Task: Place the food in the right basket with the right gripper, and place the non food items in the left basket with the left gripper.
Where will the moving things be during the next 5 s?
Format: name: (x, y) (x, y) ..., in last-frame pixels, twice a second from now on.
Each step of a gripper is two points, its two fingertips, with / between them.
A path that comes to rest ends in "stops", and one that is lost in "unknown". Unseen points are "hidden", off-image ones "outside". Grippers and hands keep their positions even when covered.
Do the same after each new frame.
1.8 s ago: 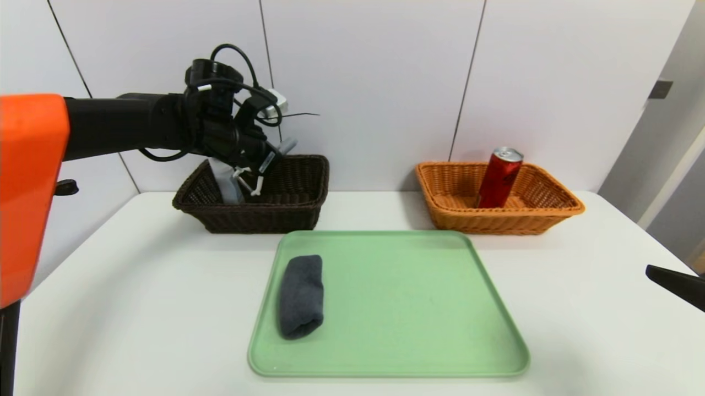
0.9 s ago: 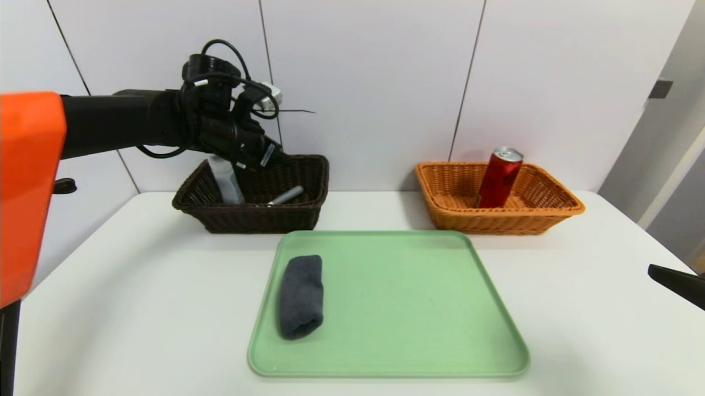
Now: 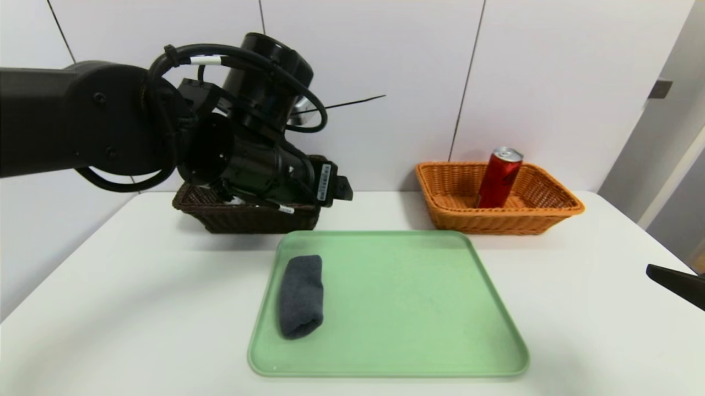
rolled dark grey towel: (301, 296) (301, 296) (301, 296) (301, 296) (301, 296) (304, 297) (288, 264) (271, 228) (270, 181) (274, 154) (277, 159)
robot's left gripper: (293, 189)/(348, 195) (290, 232)/(350, 235) (284, 259)/(344, 260) (278, 271)/(335, 274) (280, 283)/(335, 286) (291, 286)/(326, 288) (302, 275)/(309, 275) (279, 225)/(286, 227) (273, 153)/(279, 155) (289, 148)/(293, 151) (277, 152)/(280, 156)
robot's right gripper: (650, 273)/outside (648, 278)/outside (649, 280)/outside (652, 282)/outside (652, 282)/outside (653, 280)/outside (654, 279)/outside (656, 279)/outside (660, 283)/outside (658, 285)/outside (656, 290)/outside

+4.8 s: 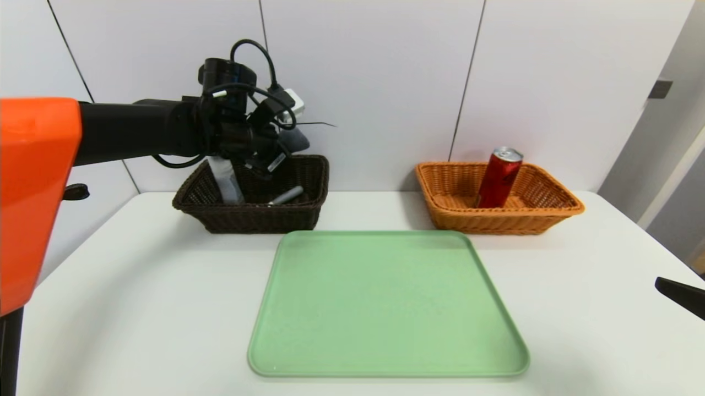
rolled dark grey towel: (279, 153) (275, 167) (272, 181) (283, 190) (292, 198) stops
robot's left gripper: (285, 146)/(288, 150) (278, 163)/(281, 167) (272, 157)/(287, 177) (258, 137)/(285, 160) (196, 140)/(244, 147) (60, 211)/(135, 217) outside/(36, 327) outside outside outside outside
robot's right gripper: (659, 286)/outside (655, 291)/outside (655, 292)/outside (661, 293)/outside (672, 304)/outside outside outside outside outside outside outside

